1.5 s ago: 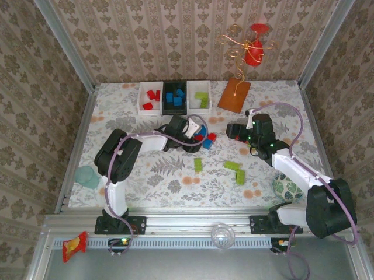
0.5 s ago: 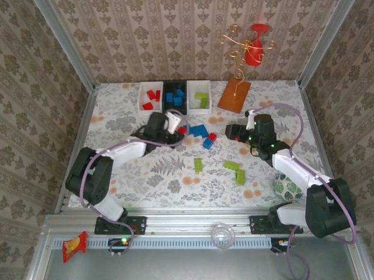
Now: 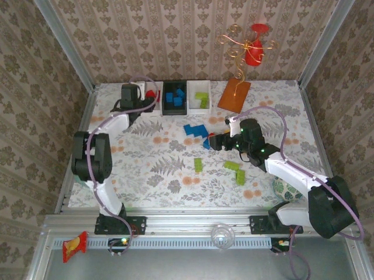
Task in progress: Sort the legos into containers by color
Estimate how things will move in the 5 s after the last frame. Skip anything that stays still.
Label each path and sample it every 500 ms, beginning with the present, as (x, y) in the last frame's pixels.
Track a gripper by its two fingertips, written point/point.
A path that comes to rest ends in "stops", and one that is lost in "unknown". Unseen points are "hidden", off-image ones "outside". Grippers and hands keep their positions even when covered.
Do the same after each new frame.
small red lego brick: (212, 137) (212, 137) (212, 137) (212, 137) hidden hidden hidden hidden hidden hidden (174, 138)
robot's left gripper: (147, 101)/(153, 101) (147, 97)/(156, 96) (142, 106)/(154, 104) (146, 125)/(159, 124) (147, 125)/(160, 124) (147, 126)/(160, 125) (147, 126)/(160, 125) (147, 126)/(159, 125) (136, 133)/(148, 129) (136, 135)/(148, 131) (161, 138)/(175, 139)
robot's right gripper: (210, 137)/(224, 132) (213, 136)/(228, 131) (217, 140)/(232, 139) (203, 144)/(218, 142) (202, 133)/(217, 134) (217, 134)/(231, 136) (221, 132)/(231, 133) (218, 131)/(225, 132) (182, 134)/(188, 132) (170, 136)/(179, 134) (202, 123)/(214, 123)

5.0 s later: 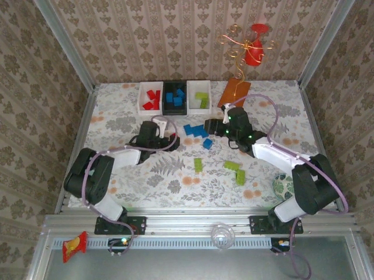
small red lego brick: (174, 138) hidden hidden hidden hidden hidden (144, 100) stops
small blue lego brick: (207, 143) (207, 143) (207, 143) (207, 143) (207, 143) hidden hidden hidden hidden hidden (170, 92)
robot's left gripper: (164, 137)/(178, 139) (169, 137)/(179, 140) (161, 129)/(166, 130) (144, 95)/(150, 94) (142, 92)/(153, 89) (144, 106)/(154, 103) (142, 124)/(153, 121) (142, 127)/(153, 124) (143, 127)/(154, 125) (142, 131)/(154, 129) (142, 134)/(155, 131)
robot's right gripper: (206, 123)/(219, 124) (212, 128)/(225, 129) (212, 129)/(224, 130) (212, 128)/(226, 130) (222, 131)/(237, 132) (206, 145)/(222, 141) (201, 145)/(211, 141) (198, 147)/(204, 144) (180, 104)/(185, 103) (167, 94)/(175, 94) (174, 104)/(185, 103)

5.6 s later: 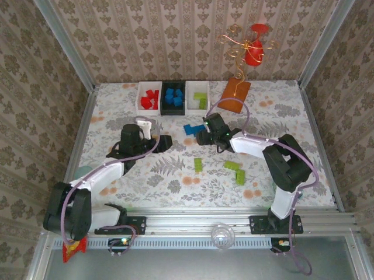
long blue lego brick: (203, 131) (203, 131) (202, 129) (202, 124) hidden hidden (175, 107) (175, 107) (175, 107) (175, 107) hidden
robot's left gripper: (159, 138)/(171, 138) (160, 138)/(172, 138) (158, 137)/(171, 138) (145, 136)/(159, 135) (143, 135)/(157, 134) (144, 135)/(158, 134) (165, 141)/(177, 144) (186, 159)/(200, 163) (193, 160)/(204, 164) (194, 162)/(200, 164) (189, 110)/(196, 111)
robot's right gripper: (200, 136)/(214, 133) (201, 136)/(211, 133) (203, 133)/(209, 131) (190, 118)/(196, 117) (171, 99)/(176, 99) (169, 99)/(179, 99) (203, 117)/(218, 115) (231, 134)/(253, 134) (234, 136)/(256, 136) stops

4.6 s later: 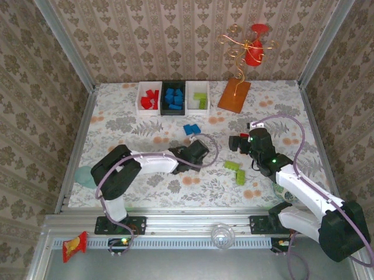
long green lego brick: (232, 166) (232, 166) (232, 166) (232, 166) hidden hidden hidden hidden (192, 103) stops
robot's left gripper: (192, 157)/(198, 159) (191, 100)/(198, 101) (194, 92)/(201, 94) (186, 101)/(198, 104) (177, 124)/(190, 127) (176, 126)/(188, 128) (166, 127)/(179, 128) (160, 129)/(173, 130) (157, 131)/(170, 131) (159, 133)/(172, 133) (162, 135)/(174, 135)
robot's right gripper: (234, 137)/(255, 137) (234, 136)/(254, 136) (233, 137)/(254, 138) (228, 157)/(248, 157) (225, 169)/(246, 167) (218, 164)/(233, 163) (211, 162)/(224, 161) (196, 116)/(209, 117) (192, 94)/(206, 95) (209, 113)/(226, 113) (237, 168)/(255, 170)

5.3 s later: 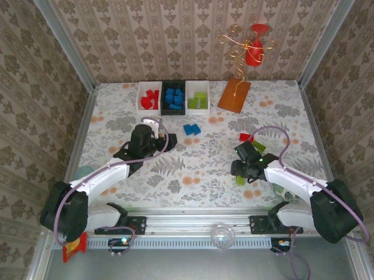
long green lego brick: (241, 177) (239, 173) (235, 165) (223, 145) (211, 122) (199, 101) stops
robot's left gripper: (162, 135)/(175, 135) (162, 135)/(174, 135) (162, 134)/(174, 135) (160, 136)/(173, 137) (159, 136)/(172, 138) (159, 139)/(173, 141) (187, 146)/(197, 152) (193, 150)/(201, 158) (191, 148)/(200, 156) (170, 139)/(181, 141) (160, 134)/(172, 136)
robot's right gripper: (236, 170)/(247, 171) (237, 170)/(244, 171) (235, 161)/(241, 162) (205, 108)/(211, 109) (196, 88)/(203, 89) (203, 98)/(218, 98) (229, 154)/(246, 153) (234, 175)/(247, 175) (234, 174)/(241, 174) (203, 122)/(210, 122) (192, 90)/(201, 92)

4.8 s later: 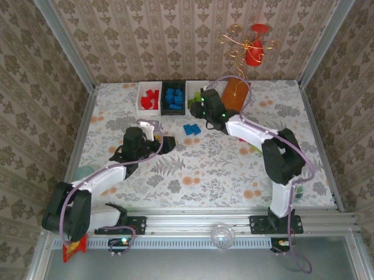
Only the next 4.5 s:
long green lego brick: (258, 146) hidden hidden (258, 146) hidden hidden hidden (219, 107) (203, 93) (198, 97)
robot's left gripper: (163, 137)/(175, 138) (159, 135)/(172, 136) (170, 135)/(182, 137) (175, 135)/(187, 138) (174, 134)/(186, 137) (173, 134)/(185, 137) (171, 135)/(183, 137) (169, 134)/(181, 136) (168, 136)/(180, 138) (165, 135)/(177, 137)
robot's right gripper: (194, 106)/(201, 107) (194, 86)/(205, 89) (224, 116)/(240, 119) (245, 130)/(263, 138) (244, 142)/(259, 149) (243, 152)/(256, 155) (248, 153)/(254, 155) (227, 129)/(233, 130) (199, 94)/(204, 95) (197, 94)/(207, 96)

